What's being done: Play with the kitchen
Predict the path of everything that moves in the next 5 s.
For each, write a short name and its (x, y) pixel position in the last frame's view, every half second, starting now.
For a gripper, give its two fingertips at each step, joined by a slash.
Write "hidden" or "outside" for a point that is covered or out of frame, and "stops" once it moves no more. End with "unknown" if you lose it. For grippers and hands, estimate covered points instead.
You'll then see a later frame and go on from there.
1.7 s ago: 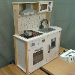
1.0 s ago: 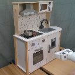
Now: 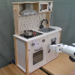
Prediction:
gripper: (50, 45)/(55, 44) (48, 39)/(54, 39) (47, 35)/(51, 36) (45, 31)/(50, 32) (46, 28)/(51, 28) (45, 25)/(51, 25) (44, 22)/(49, 22) (43, 20)/(48, 20) (42, 18)/(47, 18) (41, 17)/(46, 16) (41, 15)/(46, 14)

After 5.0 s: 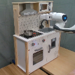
white toy microwave door: (45, 7) (45, 7) (45, 7) (45, 7) (45, 7) (45, 7) (46, 7) (46, 7) (47, 7) (47, 7) (48, 7)
gripper: (41, 15)/(46, 14) (41, 13)/(45, 13) (40, 11)/(44, 10) (41, 10)/(45, 9) (40, 10)/(44, 10) (39, 9)/(43, 9) (41, 9)/(41, 9) (42, 9)/(42, 9) (44, 9)/(44, 9) (45, 10)/(45, 10) (47, 10)/(47, 10)

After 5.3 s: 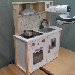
gripper: (47, 9)/(47, 9) (45, 8)/(49, 8) (46, 2)/(50, 2) outside outside outside outside outside outside outside/(42, 0) outside/(41, 1)

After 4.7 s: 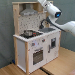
gripper: outside/(42, 1) outside/(41, 2) outside/(40, 4) outside/(39, 5) (37, 0)/(39, 7) (38, 1)/(39, 8) (38, 2)/(39, 9) (39, 2)/(39, 9) (39, 3)/(39, 10) (41, 4)/(40, 10) (42, 5)/(41, 11)

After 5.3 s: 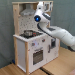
white toy microwave door: (47, 7) (47, 7) (48, 7) (49, 7) (51, 7) (52, 7) (53, 7) (54, 7) stops
gripper: (41, 8)/(41, 8) (43, 8)/(43, 8) (46, 7)/(46, 7) (48, 7)/(48, 7) (50, 8)/(50, 8) (52, 9)/(52, 9) (53, 9)/(53, 9) (54, 8)/(54, 8) (54, 4)/(53, 11) (51, 4)/(51, 11) (45, 5)/(46, 12)

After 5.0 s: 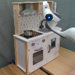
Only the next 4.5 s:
gripper: (45, 5)/(46, 12) (39, 8)/(41, 14) (37, 11)/(40, 17) (32, 19)/(36, 24) (30, 26)/(34, 29) (32, 28)/(36, 31) (34, 31)/(38, 34) (35, 35)/(39, 37) (35, 38)/(39, 40) (35, 40)/(39, 42)

